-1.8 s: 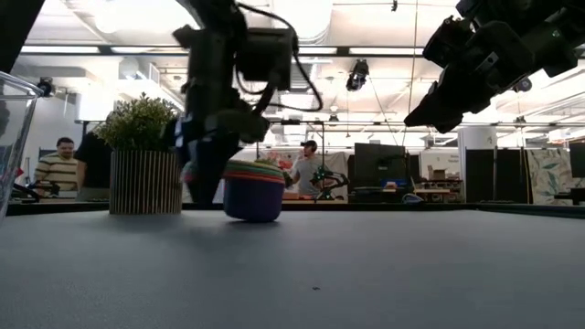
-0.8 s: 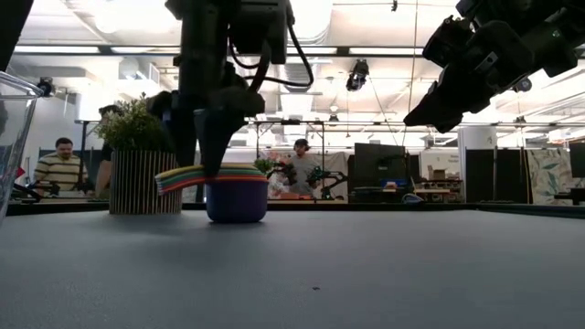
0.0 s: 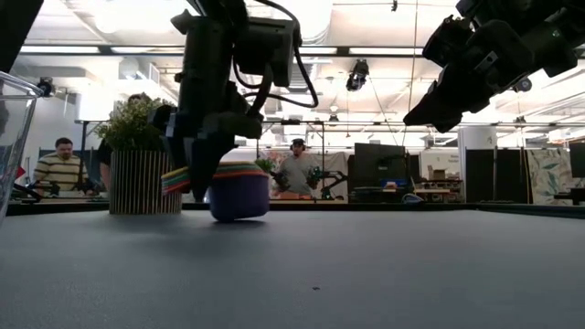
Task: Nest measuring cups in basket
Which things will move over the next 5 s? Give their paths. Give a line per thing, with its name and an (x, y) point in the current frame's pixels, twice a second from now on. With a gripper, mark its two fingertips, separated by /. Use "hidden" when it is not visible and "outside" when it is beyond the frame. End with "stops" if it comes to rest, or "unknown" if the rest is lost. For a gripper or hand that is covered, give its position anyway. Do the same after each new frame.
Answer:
purple nested measuring cup stack: (229, 188) (229, 183) (166, 96) (100, 45) (30, 48) hidden hidden hidden hidden hidden hidden
clear plastic container: (9, 142) (9, 142) (9, 142) (9, 142) (9, 142) (12, 146) (19, 155) stops
robot's left gripper: (186, 194)/(196, 198) (185, 189)/(194, 192) (151, 129)/(153, 129) outside outside outside outside outside outside outside outside

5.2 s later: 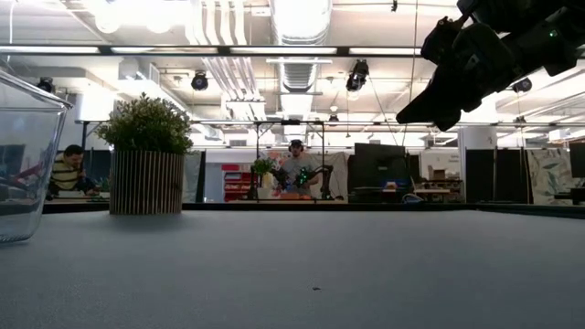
purple nested measuring cup stack: hidden hidden hidden hidden hidden hidden hidden hidden (7, 106) (18, 127) (41, 135)
clear plastic container: (21, 155) (21, 155) (24, 151) (25, 152) (26, 152) (27, 147) (29, 143) (32, 141) (50, 157) (60, 160) (68, 162)

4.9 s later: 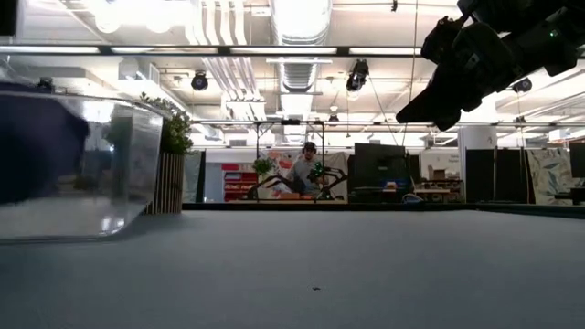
purple nested measuring cup stack: (27, 144) (96, 98) (165, 51) (224, 94) (281, 158) (299, 179) (306, 188) (312, 189) (324, 191) (328, 192) (328, 192)
small yellow measuring cup: hidden hidden (142, 52) (194, 91) (259, 139) (273, 159) (273, 174) (266, 203) (267, 211) stops
robot's left gripper: outside outside (110, 65)/(111, 67) (205, 92)/(206, 98) (248, 145)/(249, 153) (263, 156)/(264, 164) (268, 171)/(270, 183) (266, 178)/(269, 202) (296, 141)/(305, 166) (291, 127)/(295, 133) (247, 171)/(244, 170)

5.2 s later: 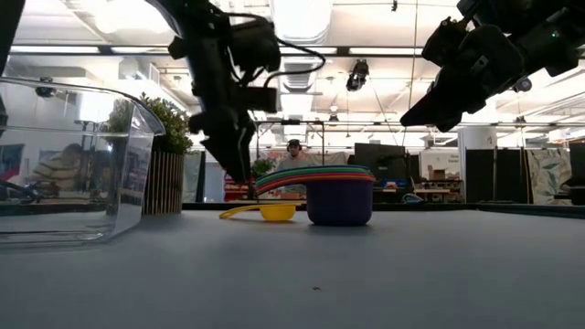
purple nested measuring cup stack: (328, 192) (328, 192) (328, 192) (328, 192) (328, 192) (328, 192) (328, 192) (330, 191) (334, 192) (339, 192) (341, 193)
small yellow measuring cup: (268, 212) (270, 212) (285, 201) (300, 176) (314, 149) (327, 122) (328, 129) (333, 143) (334, 156) (336, 163) (336, 166)
robot's left gripper: (248, 180)/(242, 183) (253, 206)/(245, 214) (250, 215)/(246, 217) (253, 178)/(253, 178) (260, 149)/(260, 149) (291, 111)/(291, 111) (291, 121)/(291, 121) (291, 125)/(291, 125) (287, 144)/(287, 144) (292, 147)/(291, 160) (295, 167)/(297, 173)
robot's right gripper: (402, 122)/(402, 122) (402, 122)/(402, 122) (403, 124)/(403, 124) (406, 129)/(406, 129) (408, 132)/(408, 132) (409, 123)/(409, 123) (416, 113)/(416, 113) stops

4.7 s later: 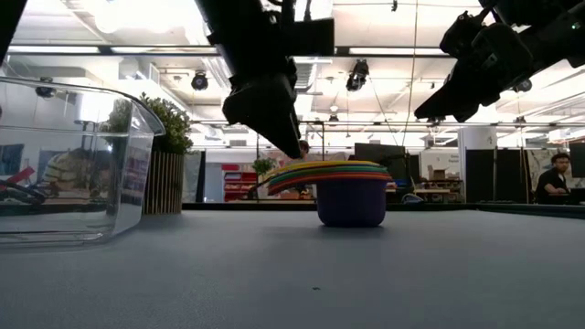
purple nested measuring cup stack: (341, 193) (341, 193) (341, 193) (341, 192) (340, 192) (312, 131) (213, 39) (146, 65) (90, 121) (46, 167) (41, 181)
small yellow measuring cup: (336, 166) (336, 166) (336, 166) (337, 166) (338, 165) (309, 104) hidden hidden hidden (32, 121) (26, 136)
robot's left gripper: (298, 138)/(298, 153) (292, 167)/(294, 173) (294, 179)/(292, 180) (292, 203)/(288, 202) (293, 202)/(290, 201) (272, 143)/(270, 139) (160, 31)/(155, 17) (32, 28)/(18, 11) outside outside outside

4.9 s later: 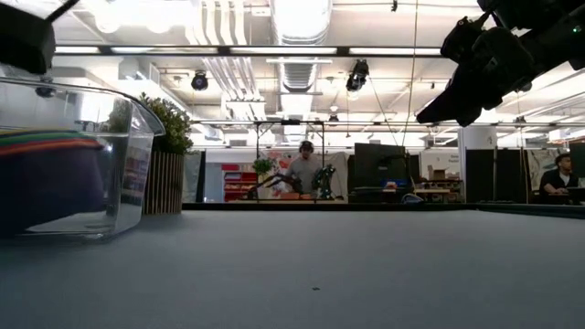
purple nested measuring cup stack: (38, 180) (50, 184) (55, 186) stops
small yellow measuring cup: (23, 134) (38, 140) (44, 143) stops
robot's left gripper: outside outside outside (169, 97)/(169, 97) (163, 72)/(163, 72) (149, 70)/(149, 70) (149, 86)/(149, 86) stops
robot's right gripper: (419, 119)/(419, 119) (418, 118)/(418, 118) (409, 88)/(409, 88) (409, 88)/(409, 88) (427, 60)/(426, 60) (464, 68)/(463, 68) (456, 94)/(456, 94) (451, 106)/(451, 106) stops

